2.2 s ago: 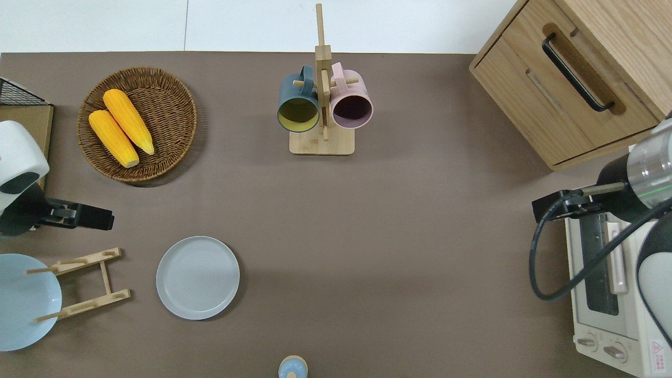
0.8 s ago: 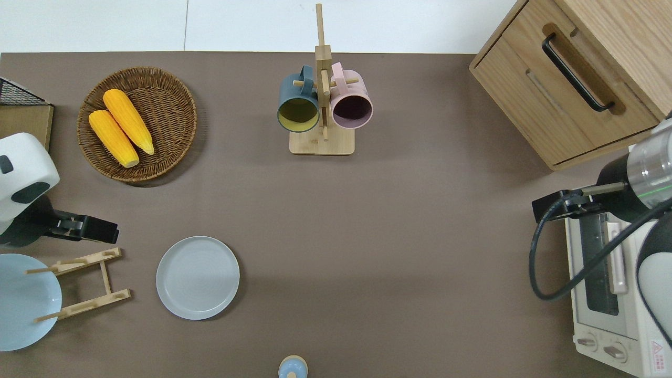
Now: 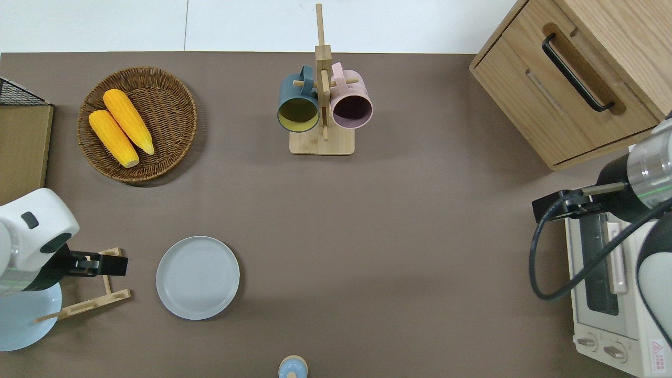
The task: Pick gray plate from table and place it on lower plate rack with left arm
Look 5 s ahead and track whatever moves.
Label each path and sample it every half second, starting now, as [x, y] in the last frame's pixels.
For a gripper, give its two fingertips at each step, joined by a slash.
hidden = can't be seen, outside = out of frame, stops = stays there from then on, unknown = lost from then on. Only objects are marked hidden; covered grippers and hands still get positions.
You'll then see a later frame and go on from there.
gray plate: [197, 277] [197, 277] [197, 277] [197, 277] [197, 277] [197, 277] [197, 279] [192, 276] [182, 272] [162, 268] [154, 264]
robot's left gripper: [123, 268]/[70, 266] [150, 271]/[104, 269] [165, 277]/[123, 277] [170, 282]/[130, 282] [176, 282]/[138, 283] [179, 284]/[142, 284] [165, 282]/[161, 282] [163, 281]/[161, 281] [139, 274]/[138, 275] [110, 269]/[108, 269] [107, 268]/[104, 268]

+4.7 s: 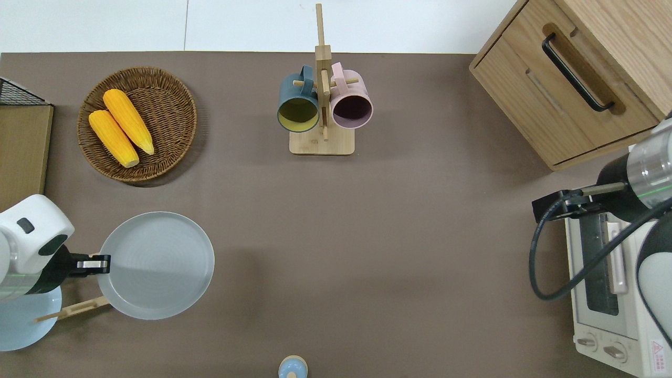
gray plate: [156, 266] [153, 264] [112, 277] [68, 288] [58, 289] hidden hidden hidden hidden hidden hidden
robot's left gripper: [106, 268]/[104, 268] [105, 269]/[102, 269] [54, 280]/[52, 280] [8, 289]/[5, 289] outside outside [11, 297]/[8, 297] [26, 296]/[23, 296] [35, 293]/[30, 293] [58, 288]/[10, 292] [73, 285]/[14, 289]

